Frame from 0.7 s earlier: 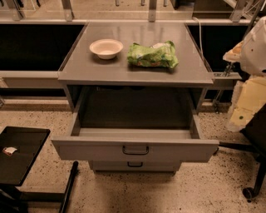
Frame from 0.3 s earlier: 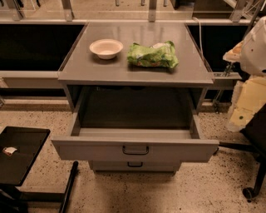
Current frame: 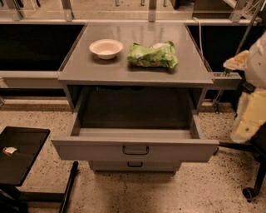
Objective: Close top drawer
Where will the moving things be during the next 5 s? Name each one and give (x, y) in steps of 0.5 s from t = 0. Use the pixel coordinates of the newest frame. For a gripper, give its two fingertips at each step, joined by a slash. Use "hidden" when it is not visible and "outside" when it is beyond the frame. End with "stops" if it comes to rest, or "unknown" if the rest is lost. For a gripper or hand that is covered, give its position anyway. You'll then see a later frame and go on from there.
white gripper with yellow fingers: (224, 65)/(235, 140) (221, 109)/(232, 178) (207, 147)/(222, 202) (191, 174)/(208, 211) (182, 184)/(197, 211) (185, 188)/(195, 211) (187, 193)/(193, 211) (178, 179)/(181, 211) (168, 166)/(168, 211) (171, 155)/(164, 210) (174, 148)/(162, 199)

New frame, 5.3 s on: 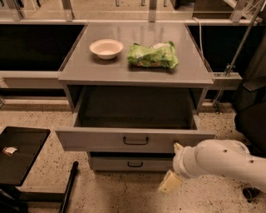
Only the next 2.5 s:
gray drawer with black handle: (136, 116) (136, 113) (136, 110) (136, 106) (136, 101) (136, 96)
white gripper with yellow fingers: (175, 144)/(161, 191) (173, 141)/(158, 186) (170, 138)/(155, 182) (169, 134)/(154, 177) (173, 126)/(158, 167) (174, 118)/(159, 154)

